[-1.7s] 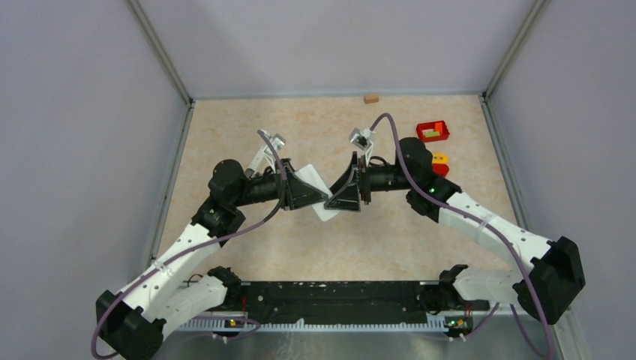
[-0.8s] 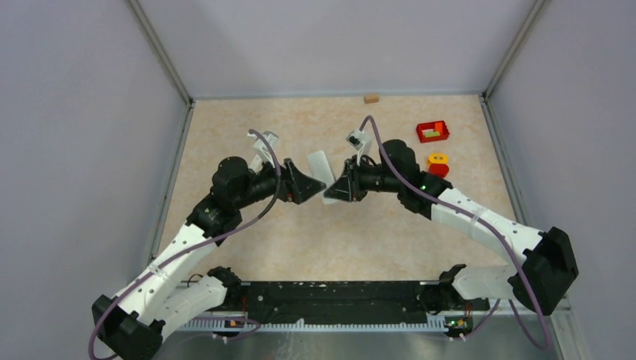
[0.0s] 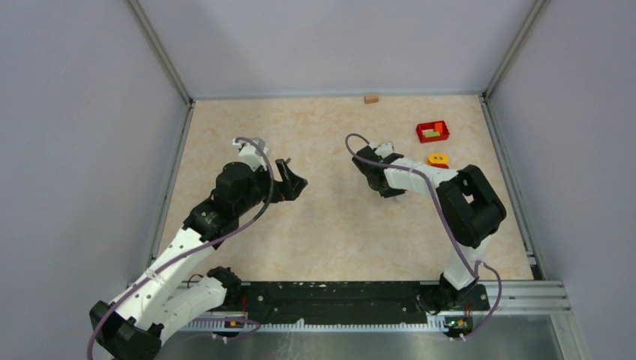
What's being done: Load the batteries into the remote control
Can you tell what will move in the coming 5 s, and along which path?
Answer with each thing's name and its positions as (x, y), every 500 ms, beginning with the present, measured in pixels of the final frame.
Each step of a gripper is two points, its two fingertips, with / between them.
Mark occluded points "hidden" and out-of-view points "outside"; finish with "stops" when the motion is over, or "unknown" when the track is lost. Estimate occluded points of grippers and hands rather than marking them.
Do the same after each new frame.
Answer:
slim white remote control: (253, 166) (253, 166) (253, 166) (253, 166) (253, 166) (253, 166) (255, 167) (260, 169) (305, 163) (319, 174) (320, 174)
white battery cover strip: (253, 166) (253, 166) (253, 166) (253, 166) (253, 166) (253, 166) (255, 167) (260, 169) (305, 163) (319, 174) (320, 174)
robot's left gripper: (280, 182)/(305, 181) (281, 183)/(306, 182) (267, 181)/(294, 177) (227, 180)/(257, 174) (248, 182)/(276, 174) (240, 162)/(264, 153) (249, 172)/(263, 169) (260, 172)/(268, 170) (306, 167)/(310, 165) (324, 179)/(325, 179) (325, 176)/(326, 178)
robot's right gripper: (398, 192)/(402, 191) (386, 196)/(397, 193) (376, 196)/(398, 191) (400, 173)/(430, 173) (378, 186)/(400, 184) (374, 191)/(394, 189) (372, 190)/(393, 188) (365, 195)/(384, 192) (333, 171)/(348, 171) (323, 154)/(331, 156) (324, 150)/(326, 151)

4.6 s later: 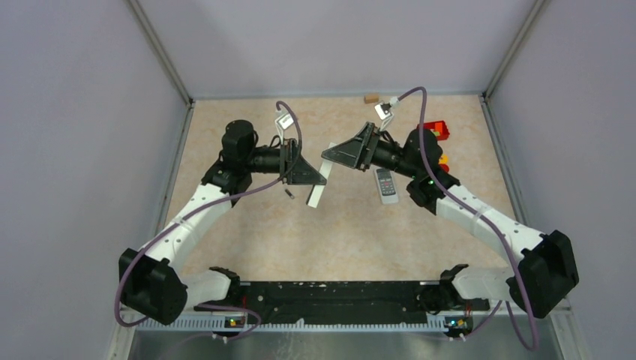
slim white remote control: (321, 176) (320, 176) (320, 187) (326, 193) (329, 194) (329, 194) (329, 193) (329, 193) (329, 193) (328, 191) (324, 188)
white battery cover strip: (321, 176) (320, 176) (320, 187) (326, 193) (329, 194) (329, 194) (329, 193) (329, 193) (329, 193) (329, 191) (325, 188)
robot's left gripper: (325, 179)/(325, 179) (323, 175)/(327, 177) (305, 172)/(322, 189) (309, 178)/(319, 212) (314, 186)/(322, 217) (314, 190)/(320, 212) (315, 190)/(320, 207) (313, 185)/(320, 208) (315, 183)/(323, 208) (318, 189)/(322, 201) (318, 186)/(323, 197)
robot's right gripper: (323, 152)/(328, 154) (324, 150)/(327, 153) (326, 167)/(329, 175) (333, 178)/(337, 187) (334, 183)/(337, 192) (333, 183)/(337, 193) (333, 181)/(336, 191) (332, 183)/(335, 193) (332, 185)/(335, 194) (332, 185)/(335, 195) (332, 176)/(344, 202)

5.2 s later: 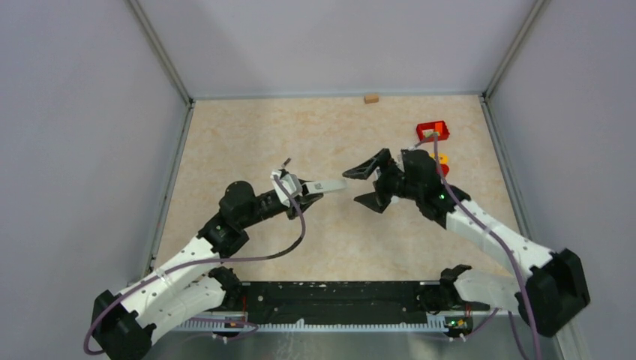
slim white remote control: (323, 187) (336, 186) (340, 193) (339, 192) (338, 192) (337, 189) (336, 188) (335, 189) (332, 190) (331, 190) (327, 192)
white battery cover strip: (324, 187) (336, 186) (340, 193) (339, 192) (338, 192) (337, 189) (336, 188) (335, 189) (332, 190) stops
robot's right gripper: (345, 173)/(355, 196) (363, 182)/(367, 183) (359, 183)/(355, 185) (361, 184)/(354, 187) (356, 185)/(350, 189) (349, 184)/(345, 186) (350, 185)/(346, 186) (351, 185)/(347, 188) (351, 187)/(351, 189) (350, 189)/(351, 192) (352, 192)/(352, 193)

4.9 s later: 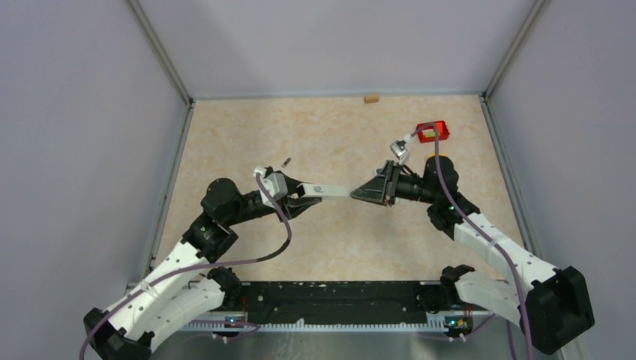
slim white remote control: (328, 191) (324, 196) (327, 194) (327, 193) (327, 192) (326, 191) (326, 191) (329, 191) (326, 201) (322, 212) (322, 217)
white battery cover strip: (329, 191) (326, 196) (328, 194) (329, 193) (329, 192) (328, 191) (328, 191) (331, 190) (335, 198) (340, 207) (341, 215)
robot's left gripper: (317, 186)/(321, 198) (317, 191)/(320, 202) (319, 190)/(322, 201) (319, 189)/(322, 201) (318, 189)/(321, 201) (318, 187)/(321, 199) (313, 190)/(317, 202) (309, 190)/(313, 201) (305, 197)/(310, 207) (315, 209)/(317, 221) (318, 212)/(319, 223)
robot's right gripper: (352, 192)/(353, 193) (350, 189)/(356, 195) (350, 187)/(353, 192) (348, 192)/(349, 193) (349, 191)/(349, 191) (349, 189)/(350, 189) (352, 188)/(352, 189) (359, 184)/(358, 184) (363, 174)/(363, 174) (361, 197)/(362, 197) (356, 203)/(373, 208)

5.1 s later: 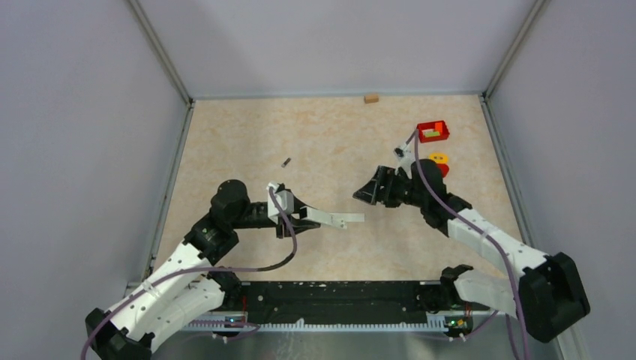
slim white remote control: (323, 218) (326, 218) (324, 215) (321, 203) (318, 188) (314, 174) (278, 177) (241, 181) (228, 186) (229, 187) (248, 189)
robot's left gripper: (319, 213)/(320, 224) (326, 215)/(326, 226) (327, 213)/(327, 224) (306, 177)/(326, 189) (300, 169)/(318, 163) (310, 170)/(319, 165) (295, 170)/(300, 168) (233, 176)/(239, 171) (212, 180)/(219, 175) (212, 181)/(219, 176) (239, 179)/(247, 176)
robot's right gripper: (354, 195)/(370, 196) (333, 233)/(334, 213) (330, 234)/(330, 224) (330, 202)/(334, 195) (320, 189)/(327, 184) (311, 188)/(318, 183) (301, 191)/(316, 182) (290, 195)/(301, 191) (283, 197)/(292, 192) (287, 196)/(290, 194) (307, 198)/(309, 197)

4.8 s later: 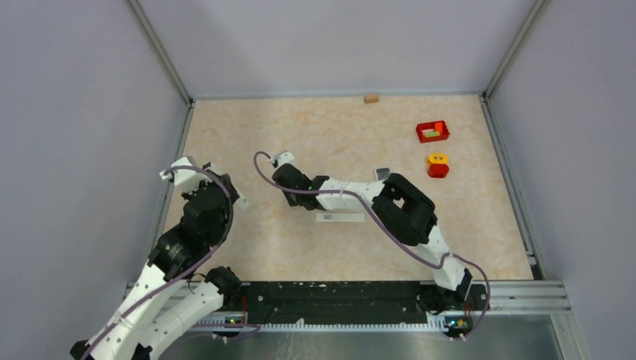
slim white remote control: (230, 188) (278, 192) (320, 187) (320, 176) (318, 176) (317, 175) (316, 175) (316, 175) (315, 175) stops
small dark battery: hidden hidden (335, 179) (333, 185) (330, 184) (326, 186) (323, 186) stops
robot's left gripper: (219, 180)/(226, 175) (274, 180)/(281, 179) (320, 175)/(324, 176) (320, 166)/(324, 166) (316, 168)/(319, 165) (315, 166)/(317, 163) (316, 167)/(318, 164) (315, 167)/(317, 163) (314, 167)/(316, 164) (311, 167)/(313, 163) (308, 161)/(308, 157)
robot's right gripper: (292, 195)/(294, 194) (340, 184)/(342, 184) (338, 183)/(340, 181) (336, 189)/(338, 188) (333, 187)/(335, 186) (327, 189)/(329, 188) (324, 189)/(327, 188) (328, 189)/(330, 188) (325, 189)/(331, 188) (321, 185)/(337, 182) (328, 178)/(341, 181)

